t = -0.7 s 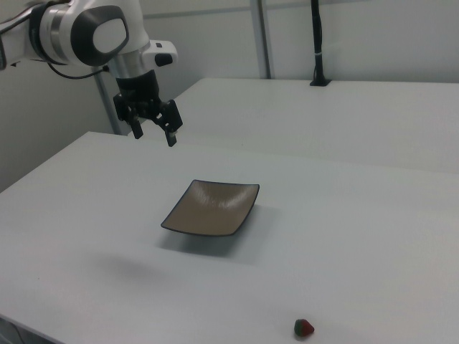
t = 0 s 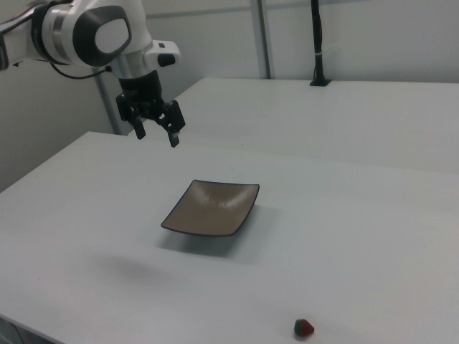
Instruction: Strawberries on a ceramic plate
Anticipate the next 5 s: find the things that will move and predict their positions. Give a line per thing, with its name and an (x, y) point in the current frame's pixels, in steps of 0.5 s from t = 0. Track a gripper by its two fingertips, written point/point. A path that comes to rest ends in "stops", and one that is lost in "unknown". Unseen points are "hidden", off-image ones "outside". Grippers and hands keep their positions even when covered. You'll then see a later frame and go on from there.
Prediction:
red strawberry: (304, 328) (304, 328) (304, 328) (304, 328) (304, 328) (304, 328) (304, 328) (304, 328) (304, 328) (304, 328) (302, 319)
gripper: (175, 145)/(144, 138) (191, 146)/(157, 142) (216, 150)/(176, 152) (232, 167)/(190, 173) (242, 191)/(200, 198) (273, 222)/(230, 231) (293, 258)/(249, 266) (308, 288)/(265, 295) (324, 312)/(280, 322) (320, 329)/(289, 337) (314, 330)/(297, 335)

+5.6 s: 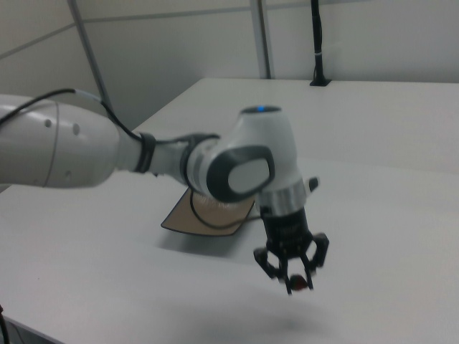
red strawberry: (298, 283) (265, 233) (232, 183) (222, 184) (213, 185) (208, 190) (212, 202) (215, 208) stops
gripper: (310, 288)/(292, 293) (279, 220)/(262, 222) (241, 190)/(227, 189) (212, 175)/(199, 173) (212, 182)/(200, 181) (215, 199)/(203, 197) (214, 208)/(202, 207) (221, 206)/(193, 202) (214, 175)/(184, 171) (198, 158)/(167, 151) (176, 150)/(146, 141)

